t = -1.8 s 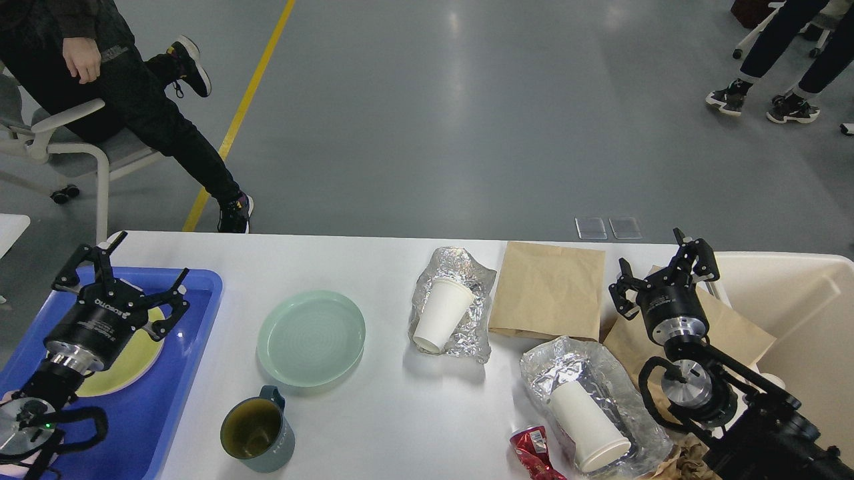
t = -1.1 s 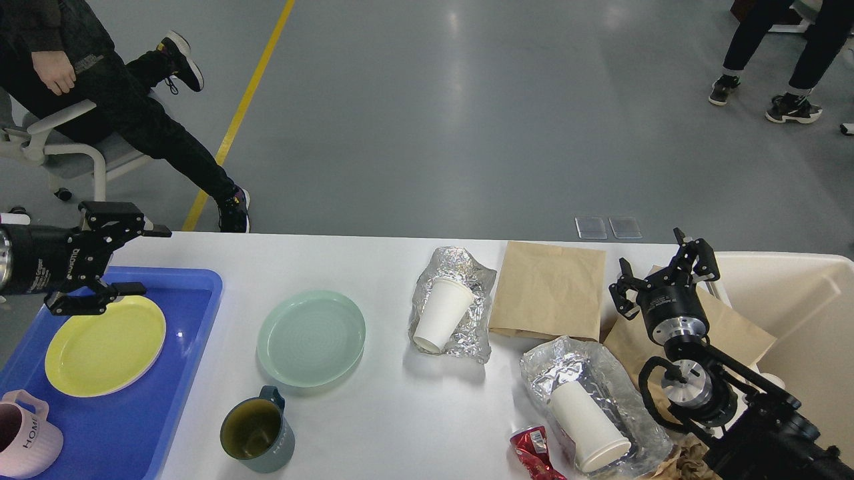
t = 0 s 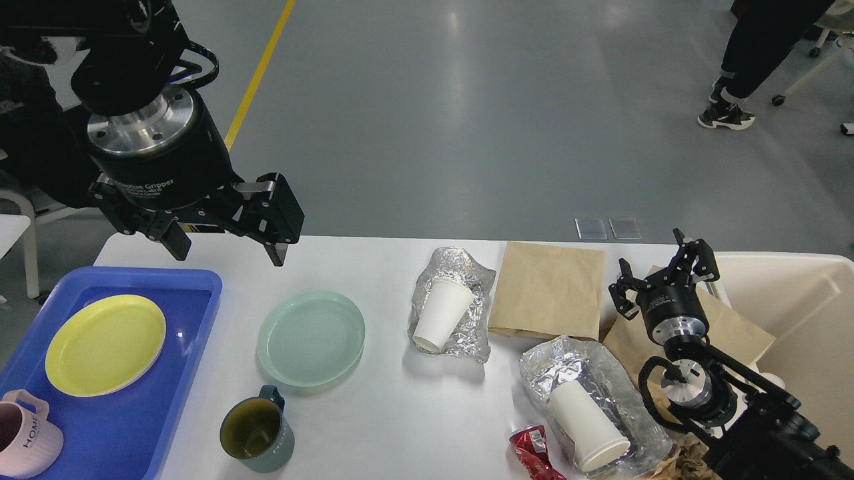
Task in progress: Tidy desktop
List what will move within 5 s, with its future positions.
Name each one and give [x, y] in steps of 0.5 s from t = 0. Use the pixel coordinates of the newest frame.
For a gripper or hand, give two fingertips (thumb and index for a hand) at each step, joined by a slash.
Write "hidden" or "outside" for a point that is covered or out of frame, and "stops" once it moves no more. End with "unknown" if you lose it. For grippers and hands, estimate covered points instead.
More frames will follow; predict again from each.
dark teal mug: [258, 432] [258, 432] [258, 432] [258, 432] [258, 432] [258, 432] [258, 432] [261, 428] [252, 379] [238, 314] [178, 313]
robot's left gripper: [278, 252]/[192, 244] [263, 270]/[169, 267] [251, 284]/[165, 297] [249, 376]/[180, 391] [252, 404]/[191, 417] [266, 434]/[209, 443] [248, 437]/[235, 439] [240, 438]/[240, 438] [226, 390]/[226, 390] [209, 317]/[209, 317] [169, 309]/[169, 309]

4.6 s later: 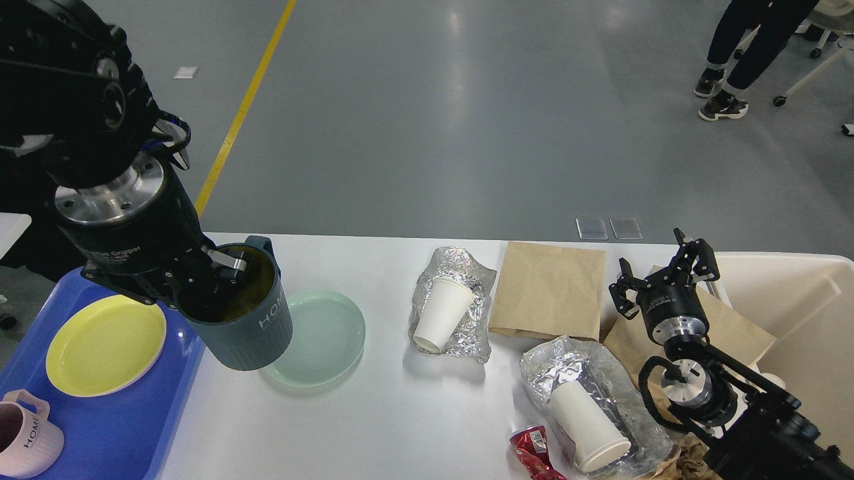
dark teal mug: [236, 307] [171, 314] [108, 353] [90, 415] [95, 412] [100, 418] [106, 424] stops
robot's left gripper: [206, 311]/[206, 311] [158, 308]/[158, 308] [83, 376]/[83, 376] [62, 437]/[62, 437] [84, 420]/[49, 431] [95, 422]/[26, 448] [81, 332]/[1, 349] [238, 242]/[155, 250] [280, 271]/[206, 292] [288, 319]/[247, 353] [278, 348]/[240, 387]

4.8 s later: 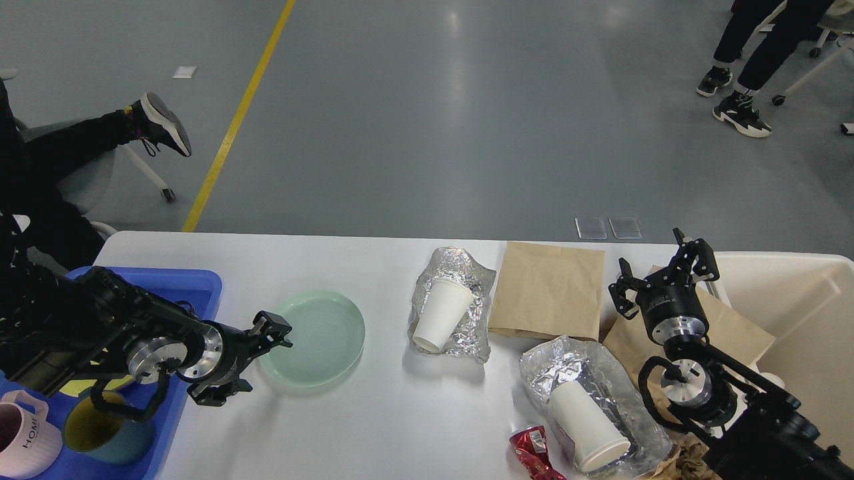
pale green plate: [311, 340] [311, 340] [311, 340] [311, 340] [311, 340] [319, 346] [316, 335] [315, 267] [224, 244] [109, 304] [73, 329]
robot's left gripper: [285, 339]/[247, 379] [271, 348]/[236, 385] [279, 346]/[256, 371] [278, 359]/[266, 371] [279, 370]/[272, 377] [277, 379]/[277, 379] [270, 371]/[270, 371] [248, 290]/[248, 290] [155, 277]/[155, 277] [38, 337]/[38, 337] [5, 371]/[4, 372]

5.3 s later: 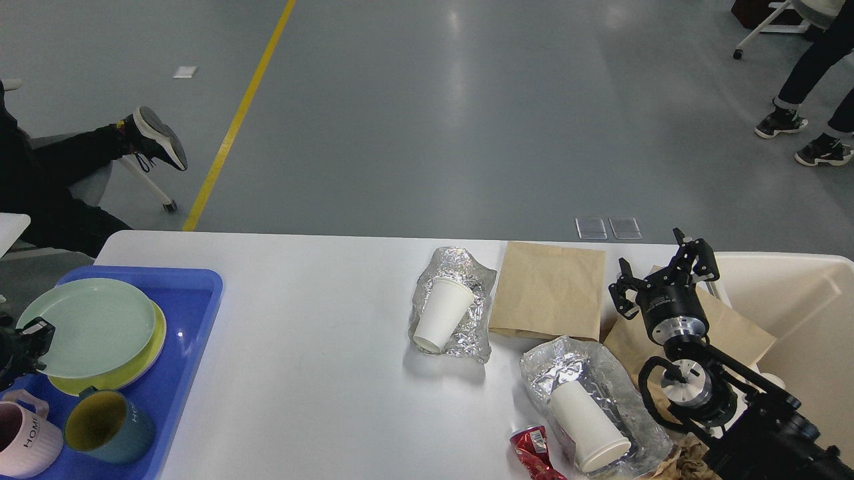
pale green plate: [85, 327] [95, 323] [92, 329] [98, 335] [104, 344] stops
human hand: outside outside [118, 138]/[110, 151] [169, 107]/[162, 121] [131, 127]/[123, 137] [79, 133]/[70, 143] [44, 133]/[36, 145] outside [12, 168]/[7, 179] [15, 166]/[10, 177] [20, 158]/[15, 169]
robot's left gripper: [40, 358]/[23, 374] [62, 339]/[20, 380] [36, 368]/[35, 369] [56, 337]/[7, 385] [58, 241]/[33, 296] [134, 145]/[175, 193] [129, 200]/[189, 234] [102, 214]/[166, 242] [134, 219]/[197, 243] [154, 213]/[214, 233] [180, 215]/[236, 239]

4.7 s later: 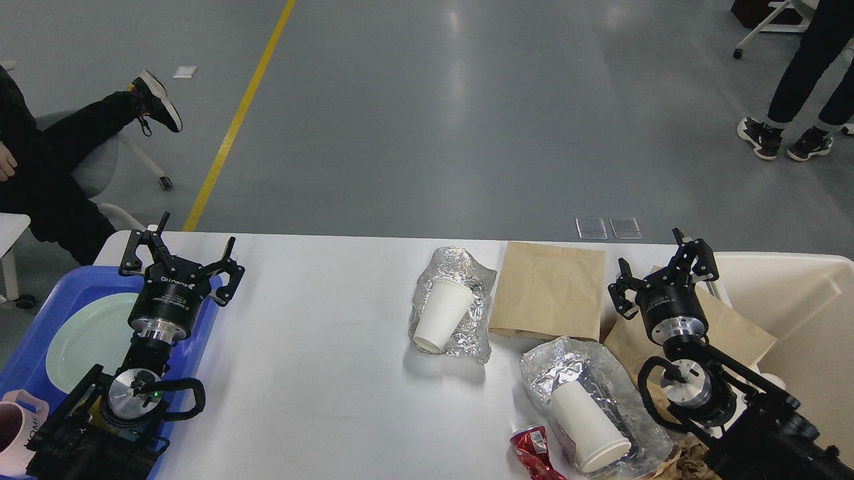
human hand: [16, 164]/[11, 175] [23, 154]/[18, 165] [30, 143]/[24, 155] [35, 136]/[29, 148] [37, 130]/[32, 142] [53, 137]/[47, 149] [85, 153]/[78, 165] outside outside outside outside
robot's right gripper: [674, 224]/[624, 251] [674, 224]/[625, 251] [674, 223]/[625, 251] [680, 210]/[630, 238] [712, 175]/[660, 208] [708, 178]/[657, 212] [681, 186]/[633, 220] [675, 163]/[628, 201] [700, 141]/[675, 193] [619, 163]/[658, 200] [683, 242]/[766, 251]

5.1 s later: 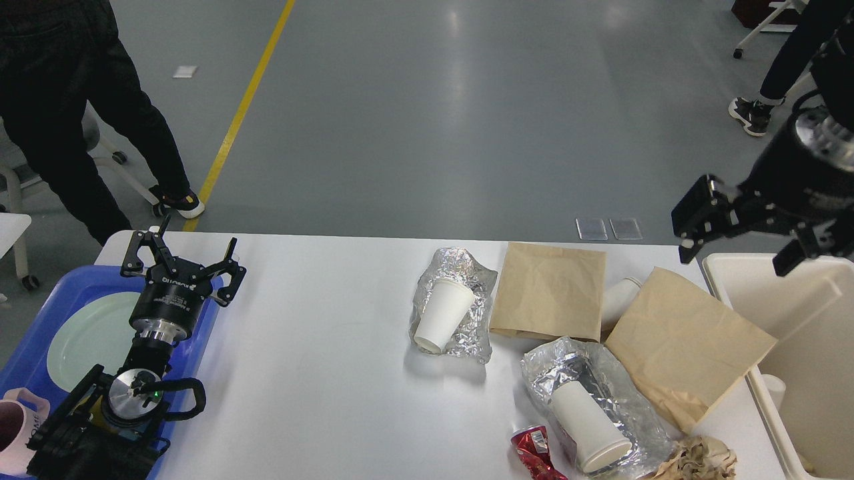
brown paper bag: [685, 345] [685, 345] [684, 345] [681, 345] [679, 352] [680, 356] [692, 347] [739, 308] [782, 281] [833, 309] [840, 372]
human hand: outside outside [65, 171]/[59, 184] [21, 173]/[15, 184] outside outside [38, 113]/[32, 127] [76, 88]/[71, 103] outside [15, 81]/[8, 93] [17, 71]/[12, 83]
robot's right gripper: [681, 268]/[767, 277] [693, 304]/[778, 316] [710, 332]/[775, 361] [680, 370]/[734, 402] [696, 392]/[706, 399] [693, 398]/[693, 398] [708, 386]/[708, 386] [753, 338]/[753, 338] [807, 308]/[807, 308] outside outside

